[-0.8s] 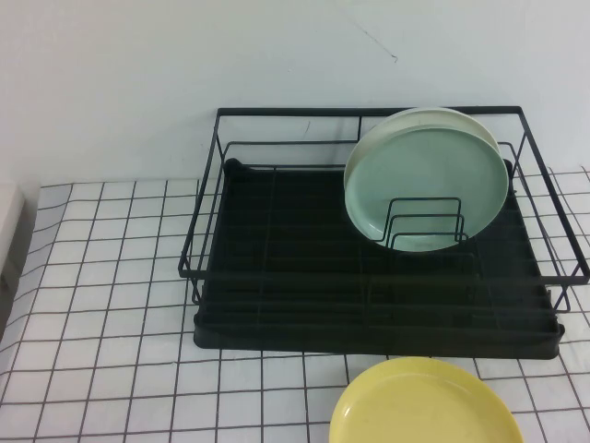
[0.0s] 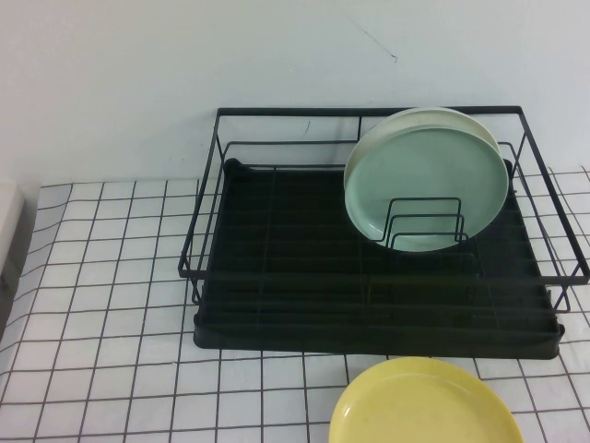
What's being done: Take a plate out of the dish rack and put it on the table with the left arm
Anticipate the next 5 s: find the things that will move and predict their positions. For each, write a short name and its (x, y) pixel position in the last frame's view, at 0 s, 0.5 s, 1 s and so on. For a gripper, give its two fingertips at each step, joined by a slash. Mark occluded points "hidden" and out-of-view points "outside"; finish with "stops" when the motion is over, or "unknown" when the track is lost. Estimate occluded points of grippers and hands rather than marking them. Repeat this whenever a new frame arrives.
mint green plate: (427, 189) (427, 189) (427, 189) (427, 189) (427, 189) (427, 189) (427, 189) (427, 189) (427, 189) (425, 189) (444, 145)
robot's left gripper: outside outside outside outside (134, 217)/(134, 217) (290, 108)/(290, 108) (384, 115)/(396, 139) (389, 124)/(400, 147) (390, 134)/(401, 157) (392, 139)/(395, 146) (406, 83)/(410, 90)

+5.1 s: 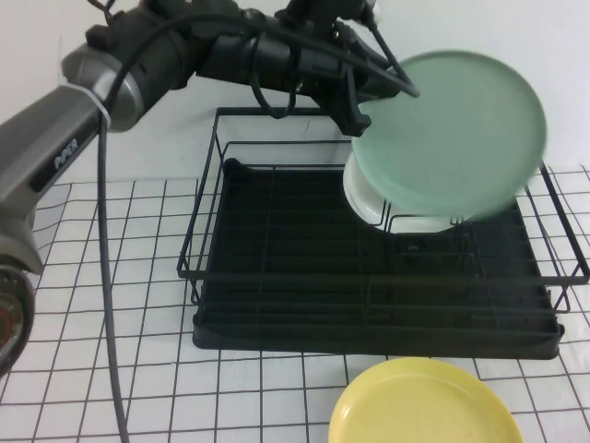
mint green plate: (449, 135) (466, 107) (455, 213) (443, 319) (435, 405) (439, 415) (439, 425) (427, 433) stops
robot's left gripper: (412, 69)/(416, 75) (410, 27)/(412, 28) (392, 251)/(394, 252) (382, 334)/(383, 335) (384, 338)/(385, 339) (403, 345)/(404, 346) (403, 350)/(404, 351) (385, 331)/(415, 367) (392, 271)/(393, 273) (302, 281)/(302, 282) (260, 313)/(261, 313)

